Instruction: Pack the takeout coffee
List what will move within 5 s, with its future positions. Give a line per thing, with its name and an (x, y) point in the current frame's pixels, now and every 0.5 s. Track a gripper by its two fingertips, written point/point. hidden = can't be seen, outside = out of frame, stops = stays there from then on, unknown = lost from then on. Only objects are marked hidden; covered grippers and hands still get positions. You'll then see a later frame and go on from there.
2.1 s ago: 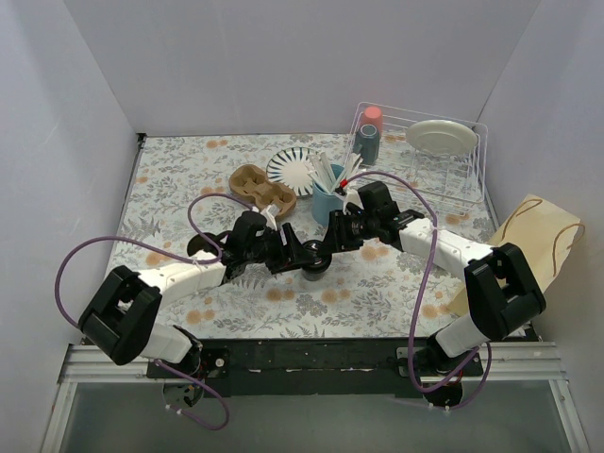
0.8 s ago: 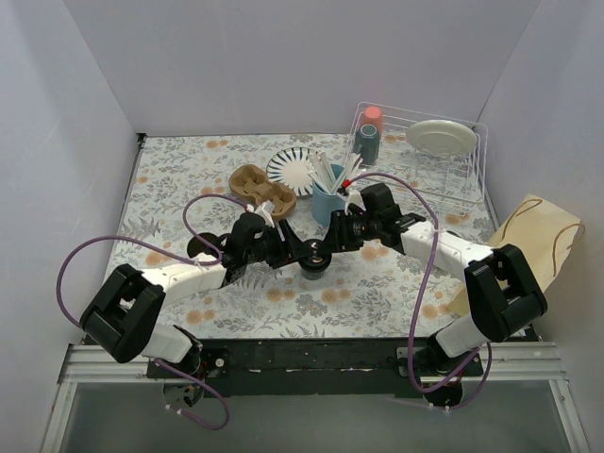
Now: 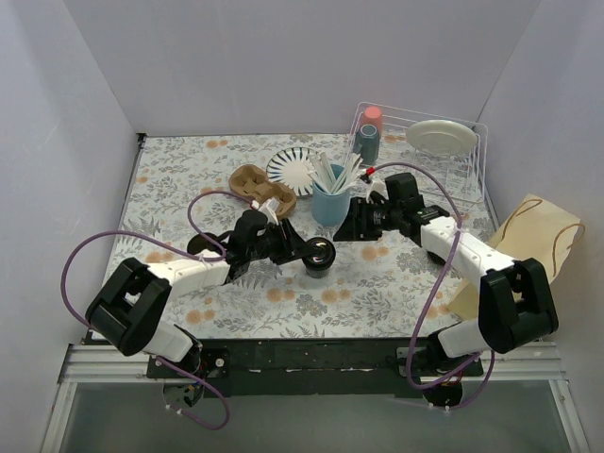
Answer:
dark coffee cup with black lid: (318, 258) (324, 257) (326, 257) (326, 257) (325, 258) (325, 258) (326, 260) (326, 262) (327, 262) (327, 262) (331, 259)
robot's left gripper: (305, 255)/(312, 252) (311, 252)/(319, 250) (313, 251)/(320, 250) (312, 254)/(319, 252) (311, 254)/(319, 252) (310, 254)/(319, 251) (298, 259)/(324, 250) (293, 244)/(322, 243) (275, 244)/(309, 246) (252, 257)/(285, 259) (247, 259)/(280, 260)
robot's right gripper: (333, 238)/(344, 238) (337, 237)/(343, 236) (337, 240)/(342, 240) (338, 245)/(342, 245) (341, 244)/(347, 244) (344, 253)/(350, 253) (346, 249)/(361, 247) (352, 240)/(373, 236) (332, 250)/(358, 240) (312, 255)/(338, 241) (312, 263)/(338, 247)

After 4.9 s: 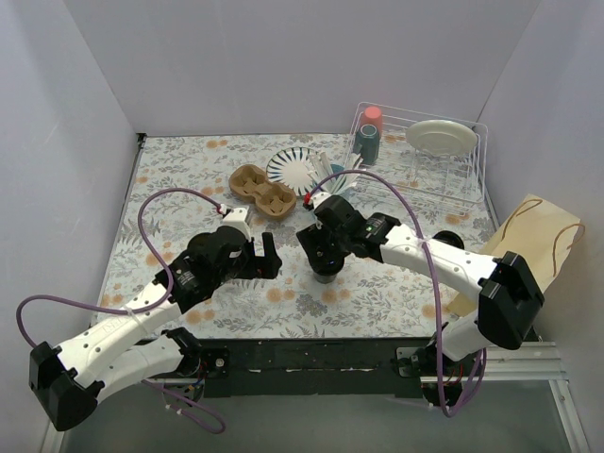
dark coffee cup with black lid: (327, 262) (350, 247) (369, 236) (383, 229) (392, 225) (395, 224) stops
brown paper bag: (520, 259) (520, 259) (520, 259) (520, 259) (520, 259) (520, 259) (520, 259) (520, 259) (516, 261) (529, 253) (538, 224)
robot's left gripper: (247, 259)/(281, 261) (245, 257)/(279, 259) (245, 257)/(278, 258) (244, 257)/(278, 258) (244, 256)/(278, 258) (241, 254)/(275, 255) (235, 252)/(269, 252) (243, 253)/(276, 254) (251, 258)/(283, 261) stops
robot's right gripper: (311, 262)/(337, 247) (323, 256)/(348, 243) (369, 221)/(396, 216) (373, 209)/(403, 205) (375, 206)/(406, 202) (386, 183)/(418, 181) (447, 145)/(491, 151) (508, 195)/(554, 209) (508, 223)/(541, 235) (516, 229)/(517, 229) (527, 203)/(527, 203)

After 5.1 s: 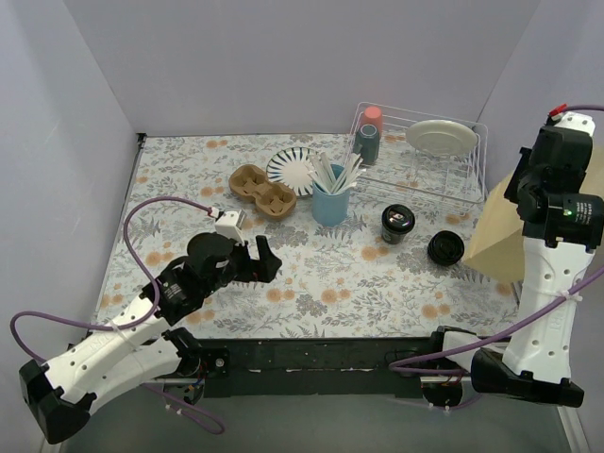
brown paper bag: (538, 215) (439, 176) (361, 213) (327, 244) (309, 257) (311, 271) (333, 292) (321, 267) (318, 263) stops
robot's left gripper: (249, 257)/(281, 260) (238, 232)/(273, 230) (214, 211)/(252, 202) (208, 220)/(246, 208) (208, 225)/(244, 212) (214, 224)/(249, 214) (218, 208)/(254, 199) (219, 206)/(251, 195) (246, 206)/(271, 205) (262, 223)/(281, 224) (273, 227)/(277, 227)
robot's right gripper: (527, 188)/(527, 188) (450, 148)/(450, 148) (361, 212)/(361, 212) (326, 254)/(326, 254) (305, 277)/(306, 273) (307, 282)/(309, 261) (309, 270)/(316, 245) (302, 261)/(304, 235) (303, 270)/(304, 243) (305, 276)/(310, 238) (305, 279)/(310, 240)

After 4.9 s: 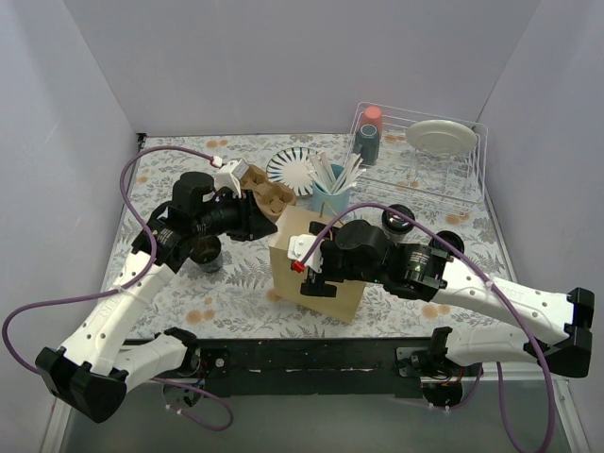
robot's left gripper: (272, 227)/(277, 227) (273, 227)/(276, 227) (273, 227)/(275, 227) (273, 227)/(275, 227) (272, 226)/(274, 226) (272, 225)/(275, 225) (270, 224)/(277, 225) (275, 223)/(285, 235) (309, 241)/(313, 262) (324, 246)/(325, 249) (323, 241)/(324, 243)
robot's right gripper: (304, 278)/(310, 240) (309, 292)/(311, 253) (312, 297)/(312, 259) (319, 299)/(317, 265) (320, 303)/(317, 268) (321, 296)/(319, 258) (324, 294)/(324, 254) (324, 300)/(323, 262) (324, 301)/(322, 263) (324, 303)/(322, 265) (326, 310)/(322, 272)

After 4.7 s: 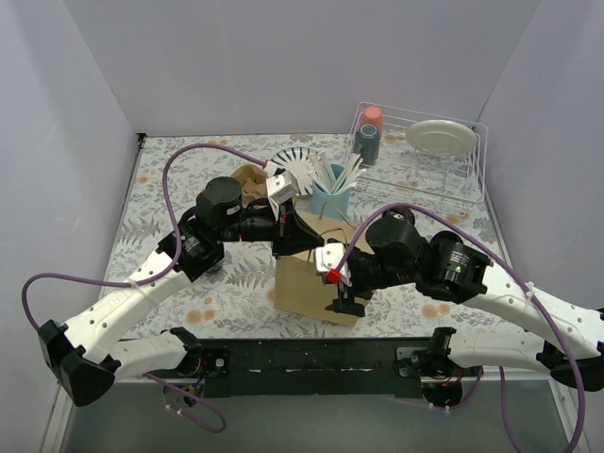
brown paper bag: (324, 267) (327, 272) (332, 271) (336, 277) (340, 286) (343, 294) (344, 288) (343, 286) (340, 285) (338, 281) (327, 279)
robot's left gripper: (324, 241)/(324, 243) (323, 242)/(323, 244) (322, 239)/(323, 241) (321, 235)/(322, 237) (322, 235)/(322, 237) (320, 235)/(321, 237) (321, 233)/(322, 235) (321, 233)/(322, 235) (323, 234)/(323, 236) (322, 231)/(323, 233) (323, 222)/(324, 224)
robot's right gripper: (324, 308)/(321, 270) (328, 306)/(325, 268) (320, 291)/(321, 254) (316, 291)/(319, 254) (316, 300)/(317, 262) (309, 290)/(314, 253) (304, 276)/(313, 241) (306, 273)/(317, 240) (313, 273)/(325, 240) (318, 282)/(326, 246) (314, 287)/(318, 249)

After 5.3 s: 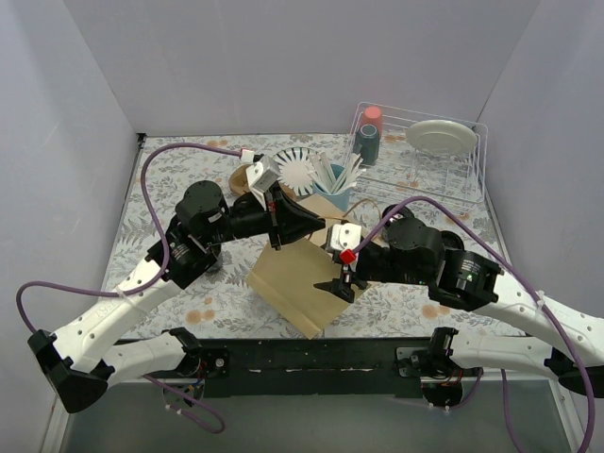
brown paper bag: (311, 266) (302, 270) (299, 272) (310, 278) (316, 278) (314, 281) (313, 279) (316, 282) (329, 277) (329, 262) (329, 260)
robot's left gripper: (324, 221)/(325, 223) (323, 222)/(324, 224) (316, 230)/(317, 232) (316, 239)/(316, 241) (314, 243)/(314, 245) (305, 238)/(314, 259) (288, 223)/(304, 241) (265, 228)/(286, 234) (242, 220)/(270, 221) (236, 211)/(264, 208) (245, 189)/(268, 190)
robot's right gripper: (313, 284)/(319, 248) (317, 280)/(324, 246) (317, 269)/(330, 236) (316, 260)/(331, 228) (331, 246)/(353, 212) (355, 222)/(383, 203) (351, 241)/(377, 232) (357, 247)/(358, 246) (366, 232)/(366, 232) (367, 227)/(377, 226) (363, 225)/(383, 217)

